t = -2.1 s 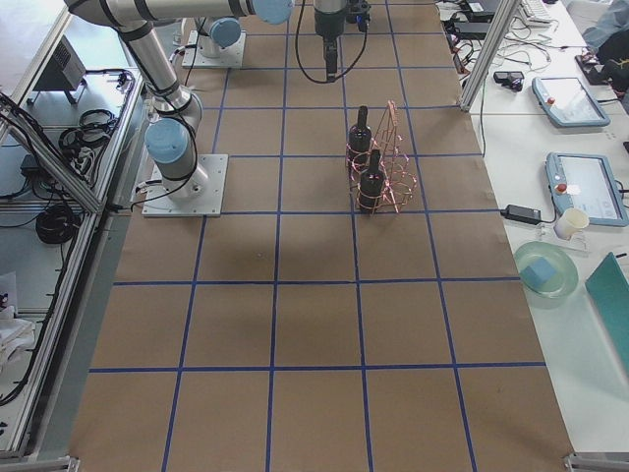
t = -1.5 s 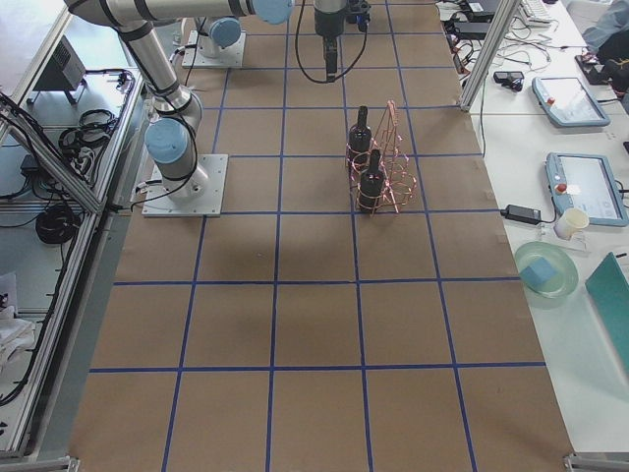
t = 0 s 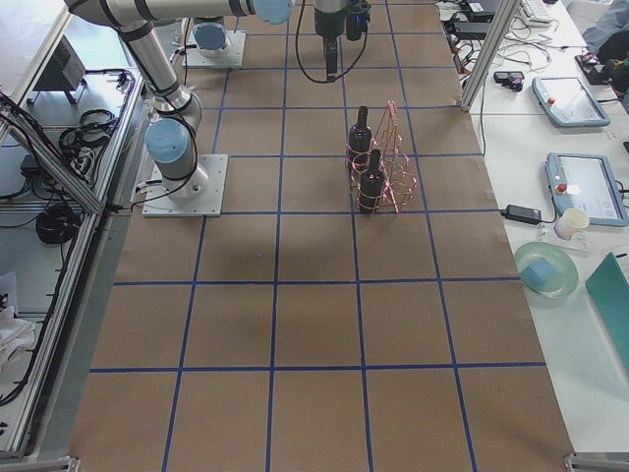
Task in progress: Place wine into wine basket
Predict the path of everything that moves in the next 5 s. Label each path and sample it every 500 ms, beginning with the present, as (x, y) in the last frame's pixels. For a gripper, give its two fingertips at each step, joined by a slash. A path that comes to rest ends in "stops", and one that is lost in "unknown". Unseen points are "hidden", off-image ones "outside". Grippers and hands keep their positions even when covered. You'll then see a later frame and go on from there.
dark wine bottle: (354, 17) (340, 30) (326, 42) (312, 55) (307, 58) (303, 60) (299, 61) stops
robot's left gripper: outside (333, 11)/(333, 16) (315, 26)/(315, 31) (306, 33)/(306, 38) (303, 35)/(302, 40) (300, 38)/(299, 42) (300, 32)/(298, 42) (321, 4)/(320, 16) outside outside outside
robot's right gripper: (329, 63)/(330, 83) (329, 63)/(330, 84) (329, 63)/(330, 84) (329, 63)/(330, 84) (329, 63)/(330, 83) (328, 63)/(330, 83) (328, 63)/(330, 84) (328, 60)/(330, 80) (327, 40)/(331, 60) (309, 24)/(310, 42) (300, 13)/(297, 29)

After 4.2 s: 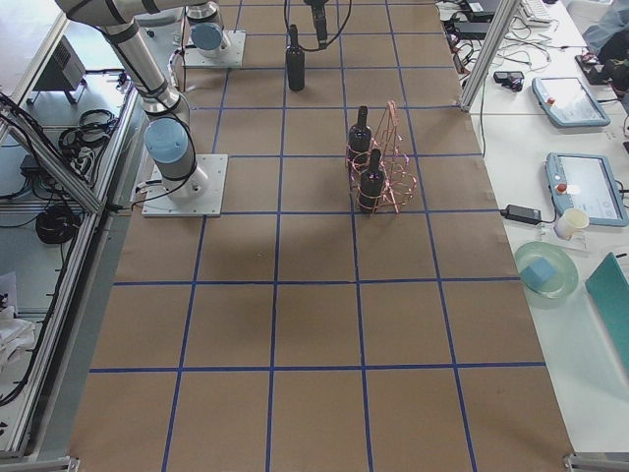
robot's right gripper: (321, 33)/(324, 52) (305, 20)/(304, 36) (298, 15)/(293, 31) (292, 26)/(289, 40) (289, 32)/(287, 44) (291, 33)/(290, 43) (292, 35)/(291, 45) (291, 38)/(291, 47) (292, 40)/(292, 45) (294, 38)/(293, 43) (298, 40)/(297, 45)

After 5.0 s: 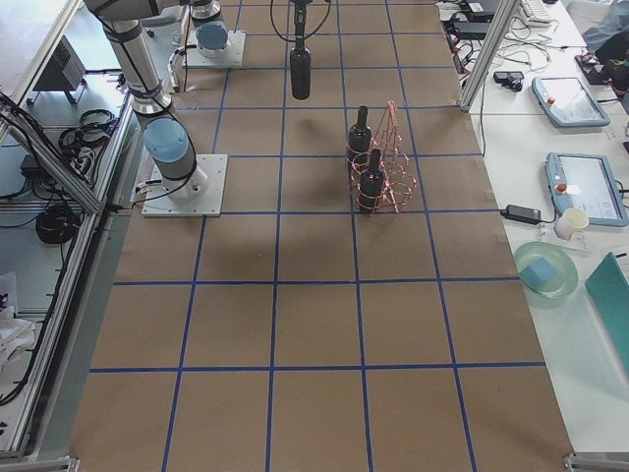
dark wine bottle: (300, 67) (309, 88) (321, 106) (337, 116) (353, 127) (362, 132) (364, 133) (366, 134) (369, 136) (372, 138) (373, 141)
robot's right gripper: (298, 41)/(298, 46) (309, 62)/(310, 68) (318, 84)/(319, 91) (335, 96)/(337, 103) (356, 104)/(358, 111) (363, 108)/(366, 115) (368, 108)/(371, 115) (368, 106)/(372, 114) (376, 109)/(380, 117) (376, 112)/(379, 119) (375, 115)/(379, 122)

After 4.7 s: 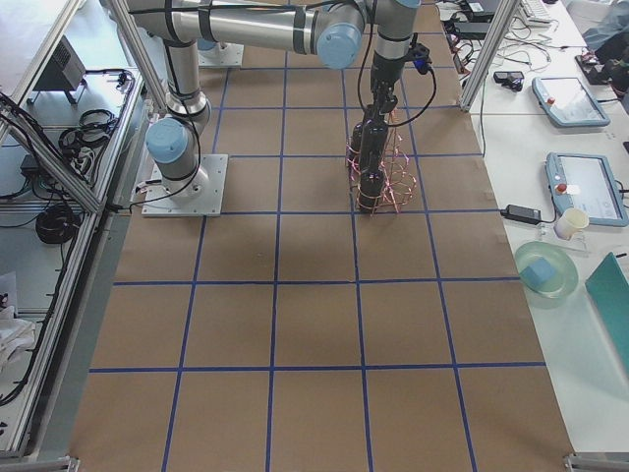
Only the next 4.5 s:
dark wine bottle: (374, 139) (372, 143) (371, 148) (369, 151) (367, 147) (365, 144) stops
robot's right gripper: (375, 113)/(379, 121) (376, 120)/(379, 128) (372, 129)/(375, 137) (369, 133)/(372, 141) (369, 119)/(377, 139) (354, 77)/(363, 97) (342, 50)/(345, 69) (338, 48)/(341, 66) (335, 47)/(337, 65) (331, 48)/(334, 66)

